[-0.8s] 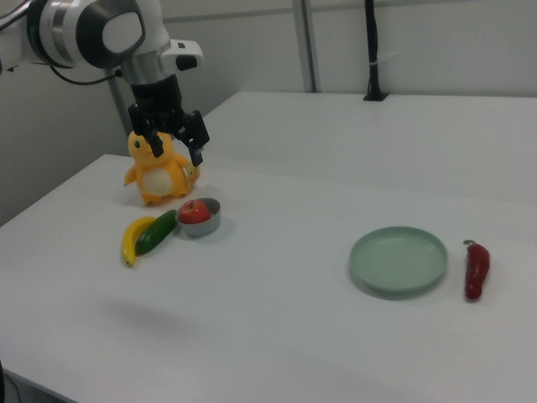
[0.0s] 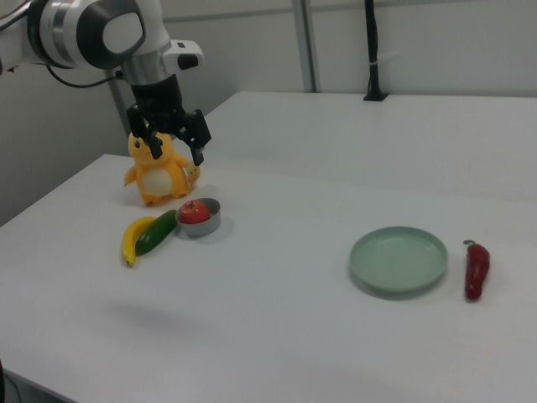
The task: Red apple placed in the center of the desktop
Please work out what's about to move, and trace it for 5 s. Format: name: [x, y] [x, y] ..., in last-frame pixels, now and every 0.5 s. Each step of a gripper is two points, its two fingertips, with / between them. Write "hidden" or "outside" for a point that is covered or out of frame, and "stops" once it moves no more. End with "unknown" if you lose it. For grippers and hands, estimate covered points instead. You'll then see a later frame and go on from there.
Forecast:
red apple: [195, 215] [195, 215] [195, 215] [195, 215] [195, 215] [195, 213] [195, 209] [195, 204] [193, 193] [189, 176] [205, 205]
gripper: [199, 163]/[161, 158] [208, 173]/[166, 175] [204, 171]/[165, 177] [209, 190]/[173, 197] [208, 204]/[175, 213] [209, 209]/[177, 219] [206, 210]/[183, 216] [206, 209]/[184, 215] [204, 184]/[182, 190] [196, 165]/[171, 170] [220, 185]/[193, 187]

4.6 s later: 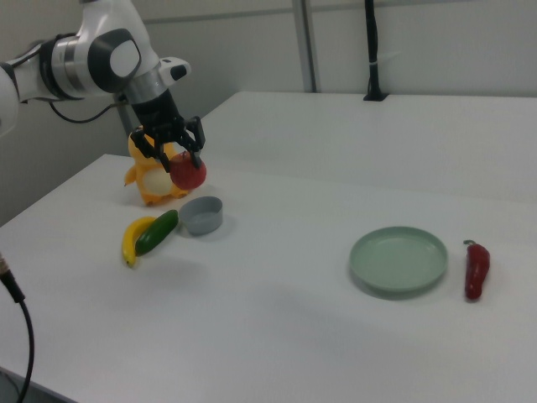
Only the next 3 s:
red apple: [188, 171] [211, 217] [234, 262] [248, 291] [250, 299] [251, 305] [249, 305]
gripper: [198, 166]/[172, 170] [231, 200]/[204, 199] [248, 263]/[221, 259] [263, 298]/[237, 292] [267, 299]/[234, 291] [260, 246]/[225, 238] [209, 160]/[176, 151]

